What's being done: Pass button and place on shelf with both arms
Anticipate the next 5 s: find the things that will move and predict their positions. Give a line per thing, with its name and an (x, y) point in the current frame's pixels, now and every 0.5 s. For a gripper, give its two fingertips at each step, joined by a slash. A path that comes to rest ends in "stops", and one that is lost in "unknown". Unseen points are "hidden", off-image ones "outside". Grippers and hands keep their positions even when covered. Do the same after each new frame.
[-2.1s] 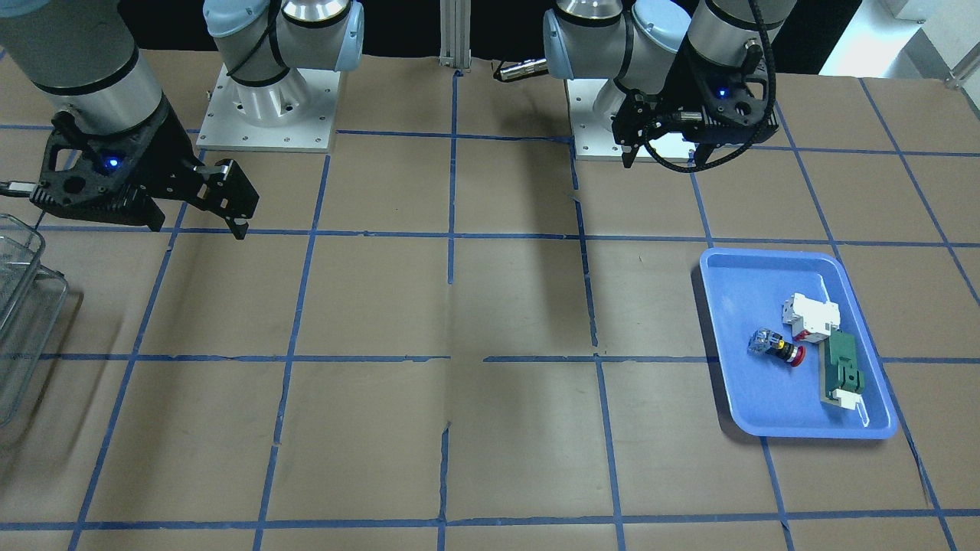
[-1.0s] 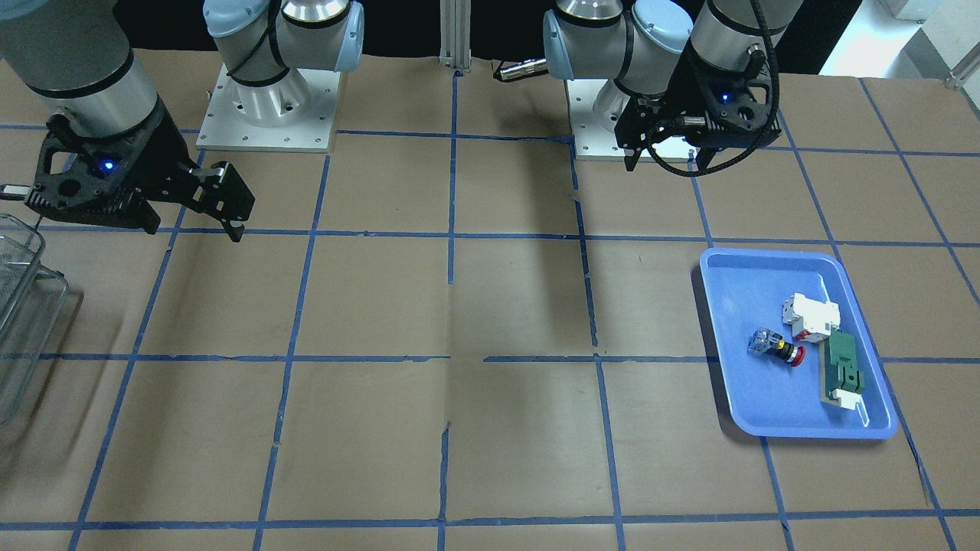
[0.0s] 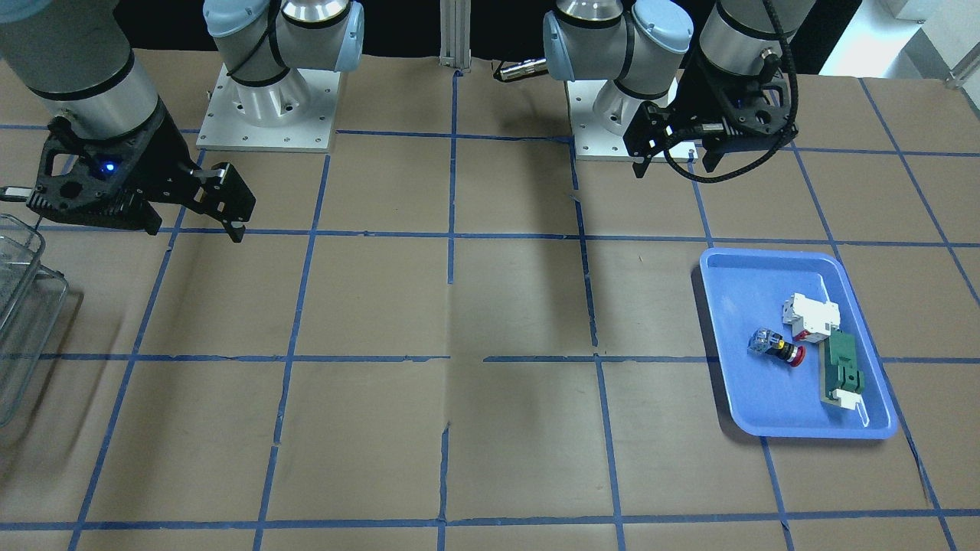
red-capped push button: (778, 347) (778, 347) (778, 347) (778, 347) (778, 347) (778, 347) (778, 347) (778, 347) (748, 344) (698, 338) (649, 332)
robot's left gripper: (711, 172)/(650, 182) (778, 193)/(746, 226) (820, 240)/(813, 282) (828, 300)/(831, 346) (813, 327)/(817, 374) (805, 340)/(808, 387) (804, 343)/(805, 387) (794, 344)/(794, 378) (789, 346)/(788, 367) (786, 342)/(786, 363) (699, 339)/(702, 362)
robot's right gripper: (237, 234)/(162, 227) (238, 236)/(162, 229) (238, 238)/(162, 232) (239, 239)/(164, 232) (241, 239)/(165, 232) (241, 239)/(166, 233) (241, 239)/(166, 233) (241, 240)/(166, 233) (241, 240)/(165, 233) (236, 238)/(160, 231) (212, 231)/(129, 235)

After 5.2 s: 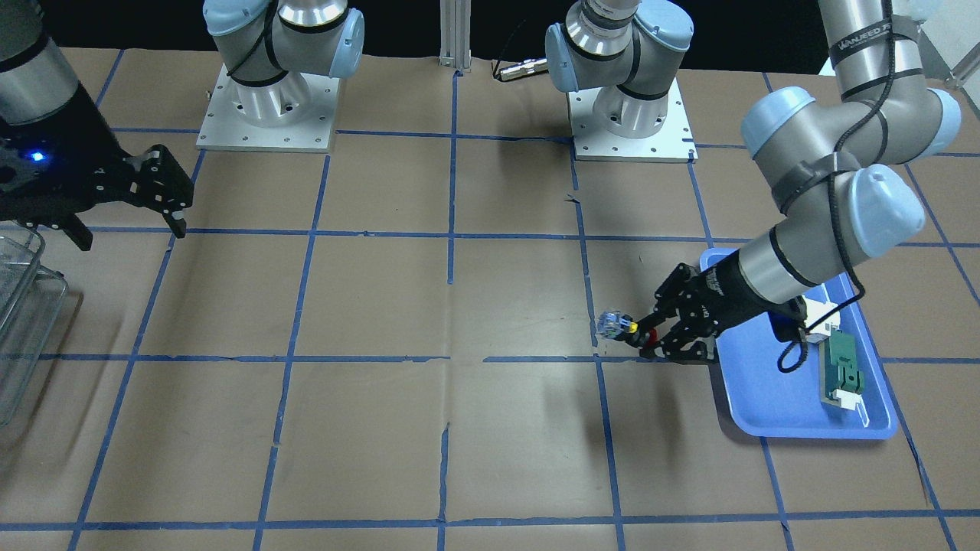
red-capped push button: (628, 329) (526, 296) (468, 272) (414, 250) (392, 235) (383, 223) (381, 218) (381, 215) (383, 211) stops
robot's left gripper: (646, 331)/(650, 355) (536, 297)/(539, 323) (460, 274)/(463, 300) (415, 250)/(418, 277) (404, 238)/(407, 266) (397, 225)/(399, 254) (395, 223)/(397, 252) (394, 222)/(397, 250) (395, 216)/(398, 244) stops
robot's right gripper: (185, 230)/(99, 241) (141, 225)/(55, 251) (180, 181)/(107, 234) (229, 156)/(186, 215) (295, 145)/(278, 199) (319, 159)/(305, 208) (359, 157)/(344, 213) (371, 170)/(359, 227) (370, 173)/(359, 224) (371, 187)/(364, 219) (373, 193)/(369, 213)

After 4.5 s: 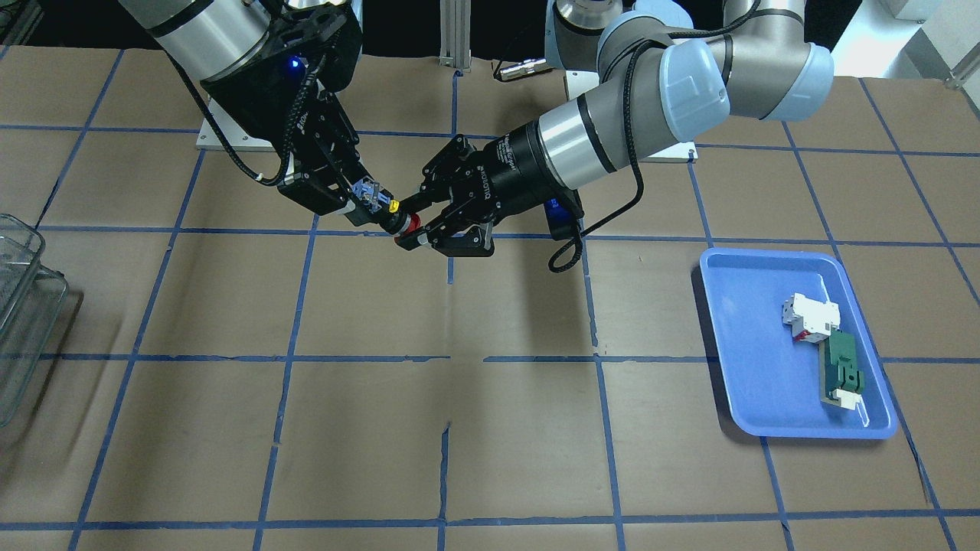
red-capped push button: (384, 207) (386, 208) (359, 220) (280, 249) (236, 265) hidden hidden hidden hidden hidden hidden
robot's left gripper: (396, 215)/(399, 243) (396, 214)/(398, 242) (399, 193)/(409, 254) (438, 209)/(452, 276) (577, 285)/(578, 334) (675, 258)/(634, 288) (702, 200)/(645, 217) (728, 186)/(662, 194) (714, 176)/(646, 175) (719, 179)/(651, 174) (718, 172)/(650, 168)
robot's right gripper: (371, 189)/(365, 218) (373, 193)/(369, 213) (373, 193)/(369, 213) (314, 219)/(306, 240) (82, 265)/(60, 286) outside outside outside outside outside (71, 259)/outside

